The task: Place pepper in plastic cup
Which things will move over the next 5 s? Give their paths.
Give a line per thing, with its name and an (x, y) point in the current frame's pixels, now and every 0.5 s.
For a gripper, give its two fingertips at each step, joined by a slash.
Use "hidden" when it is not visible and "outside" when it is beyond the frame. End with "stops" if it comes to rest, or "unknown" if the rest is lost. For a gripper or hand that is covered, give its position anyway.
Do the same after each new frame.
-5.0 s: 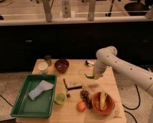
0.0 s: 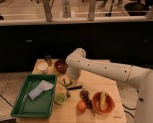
green chili pepper: (68, 84) (68, 85) (67, 86) (67, 87) (66, 87) (66, 88) (66, 89) (65, 90) (65, 90) (64, 91) (64, 92)
robot's right gripper: (72, 83)/(71, 82) (71, 83)/(70, 82) (69, 84)/(68, 83) (68, 86)/(67, 85) (67, 88)/(66, 87) (67, 89)/(66, 88) (67, 89)/(66, 89) (68, 89)/(66, 88) stops

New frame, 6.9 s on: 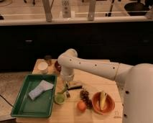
green chili pepper: (64, 90) (64, 92) (61, 95) (59, 98) stops
robot's right gripper: (68, 88)/(65, 87) (68, 90)/(64, 88) (64, 92)/(63, 92) (61, 95)/(60, 95) (65, 98)/(54, 96) (68, 98)/(50, 96) stops

